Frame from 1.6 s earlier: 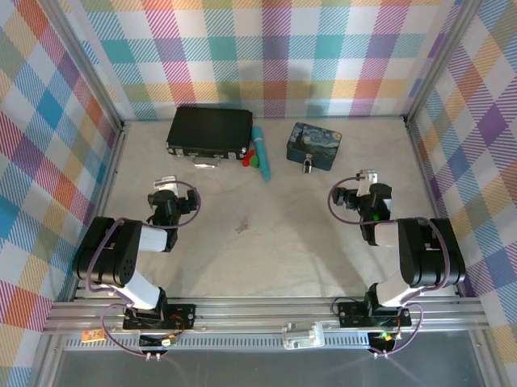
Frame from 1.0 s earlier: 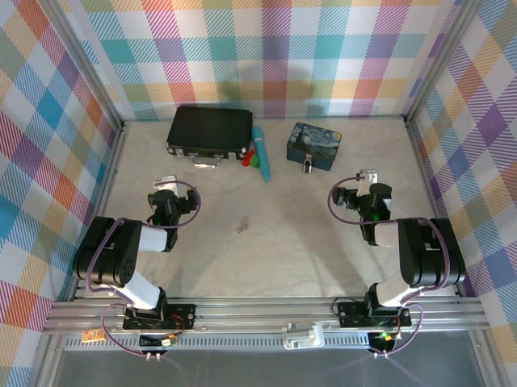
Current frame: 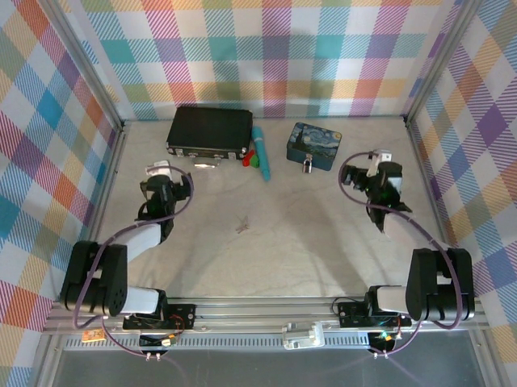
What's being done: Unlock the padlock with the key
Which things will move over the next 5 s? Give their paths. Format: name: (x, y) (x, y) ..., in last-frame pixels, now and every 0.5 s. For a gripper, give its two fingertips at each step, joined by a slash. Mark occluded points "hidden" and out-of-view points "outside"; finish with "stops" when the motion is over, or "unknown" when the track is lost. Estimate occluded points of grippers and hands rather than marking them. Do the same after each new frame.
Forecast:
blue painted tin box: (313, 146) (313, 146) (313, 146) (316, 158) (318, 173) (313, 171) (305, 183) (295, 185) stops
small black padlock: (307, 166) (307, 166) (307, 166) (308, 178) (309, 193) (309, 192) (303, 206) (299, 209) (299, 209) hidden hidden
robot's left gripper: (155, 180)/(183, 175) (193, 173)/(218, 164) (209, 186)/(231, 174) (213, 183)/(234, 171) (214, 181)/(235, 169) (207, 181)/(229, 168) (205, 182)/(227, 169) (201, 184)/(223, 171) (176, 204)/(194, 185) (167, 204)/(184, 184) (165, 205)/(183, 185)
robot's right gripper: (348, 166)/(375, 169) (333, 144)/(355, 154) (325, 147)/(340, 156) (330, 161)/(339, 164) (329, 180)/(349, 188) (326, 165)/(340, 172) (320, 176)/(328, 177) (308, 174)/(322, 176) (276, 194)/(292, 190) (242, 231)/(255, 227) (244, 223)/(252, 221)

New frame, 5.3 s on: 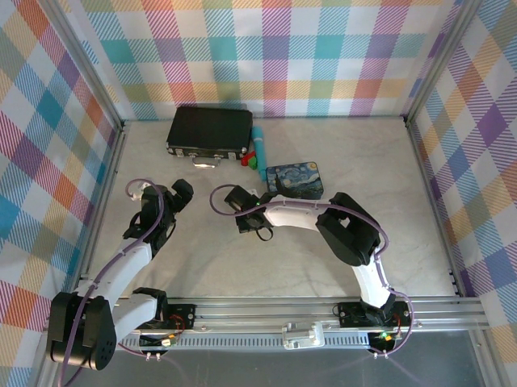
robot's left gripper: (164, 205)/(183, 185) (172, 203)/(190, 185) (214, 182)/(227, 173) (244, 174)/(254, 169) (254, 169)/(261, 161) (261, 170)/(264, 165) (262, 168)/(263, 165) (263, 167)/(263, 167) (262, 163)/(263, 163) (267, 164)/(267, 164) (267, 163)/(269, 164)
robot's right gripper: (248, 223)/(250, 222) (256, 228)/(256, 228) (263, 198)/(264, 198) (268, 183)/(268, 183) (265, 181)/(265, 181) (267, 177)/(267, 177) (266, 178)/(267, 177) (265, 180)/(274, 170) (277, 181)/(284, 174) (272, 179)/(275, 176) (272, 180)/(272, 180)

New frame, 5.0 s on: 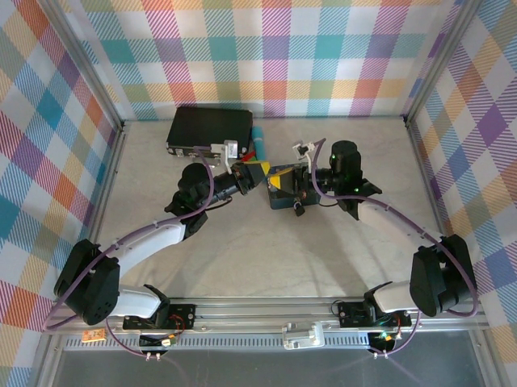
robot's left gripper: (267, 163)/(269, 164) (245, 164)/(258, 157) (261, 176)/(267, 167) (262, 171)/(266, 164) (262, 170)/(266, 162) (265, 172)/(268, 166) (263, 172)/(264, 170) (263, 171)/(263, 171) (266, 168)/(266, 168) (267, 166)/(268, 166) (267, 163)/(267, 163)
robot's right gripper: (272, 180)/(272, 180) (276, 179)/(276, 179) (274, 178)/(274, 177) (272, 182)/(272, 182) (271, 181)/(272, 180) (270, 179)/(270, 178) (270, 179)/(270, 179) (270, 180)/(274, 176) (282, 173)/(290, 170) (274, 176)/(277, 174) (271, 176)/(273, 175)

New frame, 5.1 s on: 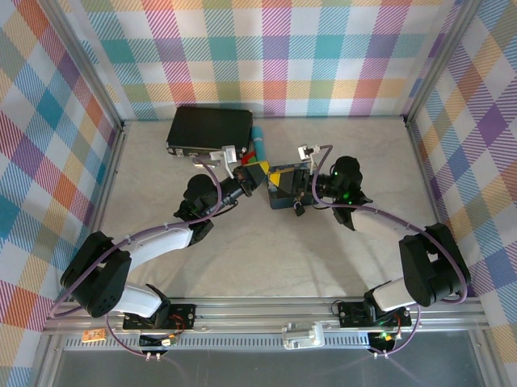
blue painted tin box: (295, 185) (295, 185) (295, 185) (295, 185) (295, 185) (295, 185) (293, 185) (290, 181) (291, 175) (294, 174) (298, 173)
small black padlock: (299, 209) (299, 209) (299, 209) (299, 209) hidden hidden hidden hidden hidden hidden (311, 193)
small silver keys on a ring: (271, 181) (269, 180) (269, 181) (299, 185) (348, 182) (343, 183) (340, 189) (334, 204) (325, 213) (321, 210) (317, 208)
robot's left gripper: (267, 162)/(267, 162) (266, 162)/(266, 162) (259, 163)/(267, 163) (250, 175)/(265, 171) (283, 207)/(302, 204) (290, 211)/(306, 207) (295, 207)/(301, 206) (300, 207)/(302, 206) (307, 195)/(309, 194) (311, 194)/(312, 192) (312, 193)/(313, 192)
robot's right gripper: (271, 177)/(272, 176) (270, 176)/(271, 175) (270, 178)/(270, 178) (300, 184)/(300, 184) (349, 186)/(349, 186) (346, 187)/(346, 188) (342, 189)/(342, 189) (338, 204)/(338, 204) (326, 213)/(326, 213) (321, 211)/(321, 211) (320, 207)/(320, 207)

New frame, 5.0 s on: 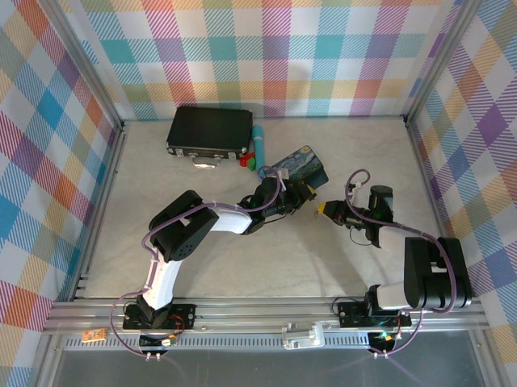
small silver keys on a ring: (317, 208) (316, 207) (315, 206) (316, 206) (317, 205) (320, 203) (318, 204) (317, 202) (316, 200) (313, 198) (313, 196)
robot's right gripper: (320, 207)/(320, 208) (319, 206)/(319, 206) (317, 205)/(317, 205) (317, 204)/(317, 204) (319, 202)/(319, 202) (322, 199)/(322, 199) (321, 202)/(321, 202) (319, 200)/(319, 200) (318, 199)/(318, 199) (315, 195)/(315, 195) (317, 193)/(317, 193)

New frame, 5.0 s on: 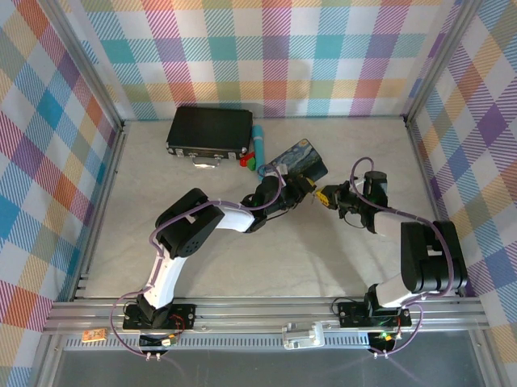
blue painted tin box: (296, 165) (296, 159) (303, 160) (306, 170) (308, 177) stops
small black padlock: (312, 186) (312, 177) (316, 179) hidden hidden (315, 205) hidden hidden hidden hidden hidden
small silver keys on a ring: (313, 196) (313, 185) (320, 188) (322, 203) (319, 214) (319, 214) hidden hidden hidden hidden hidden
robot's left gripper: (313, 187)/(314, 185) (313, 177)/(314, 176) (316, 179)/(317, 178) (321, 193)/(323, 193) (316, 203)/(319, 202) (304, 205)/(314, 200) (269, 197)/(279, 189) (266, 196)/(275, 188) (266, 193)/(273, 184) (263, 190)/(269, 180) (264, 188)/(270, 179)
robot's right gripper: (317, 192)/(317, 193) (317, 182)/(317, 182) (321, 182)/(320, 186) (327, 186)/(332, 197) (334, 183)/(345, 193) (324, 191)/(337, 196) (303, 209)/(316, 207) (311, 212)/(321, 209) (310, 207)/(318, 205) (312, 210)/(321, 207) (315, 205)/(316, 205)

